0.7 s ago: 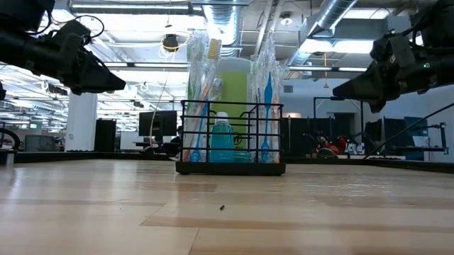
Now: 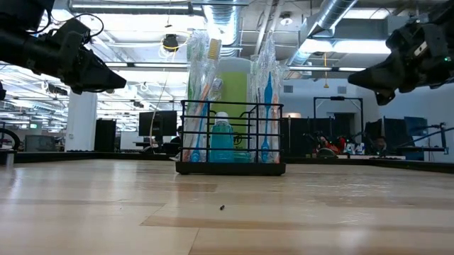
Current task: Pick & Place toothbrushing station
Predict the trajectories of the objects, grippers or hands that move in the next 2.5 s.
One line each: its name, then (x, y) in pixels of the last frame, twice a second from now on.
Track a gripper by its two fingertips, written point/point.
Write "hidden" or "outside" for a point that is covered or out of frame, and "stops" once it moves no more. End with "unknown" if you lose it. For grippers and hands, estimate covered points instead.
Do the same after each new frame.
robot's right gripper: (348, 80)/(347, 80) (354, 67)/(353, 67) stops

